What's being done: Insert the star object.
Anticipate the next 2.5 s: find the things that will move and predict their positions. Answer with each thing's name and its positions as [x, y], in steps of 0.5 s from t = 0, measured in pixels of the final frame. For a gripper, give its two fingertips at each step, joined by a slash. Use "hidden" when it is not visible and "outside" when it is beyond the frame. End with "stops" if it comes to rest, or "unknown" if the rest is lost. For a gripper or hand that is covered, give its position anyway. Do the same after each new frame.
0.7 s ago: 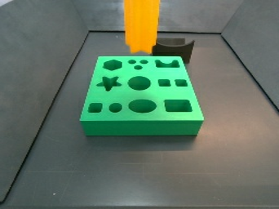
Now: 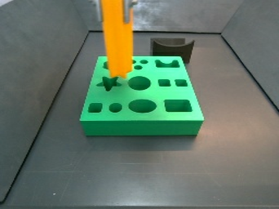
orange star peg: [118, 34] [114, 40] [109, 46] [105, 52] [105, 64] [106, 72]
robot gripper: [101, 22]/[127, 23] [97, 27]/[120, 31] [94, 32]/[113, 39] [90, 38]/[107, 46] [92, 49]/[108, 57] [93, 58]/[108, 67]

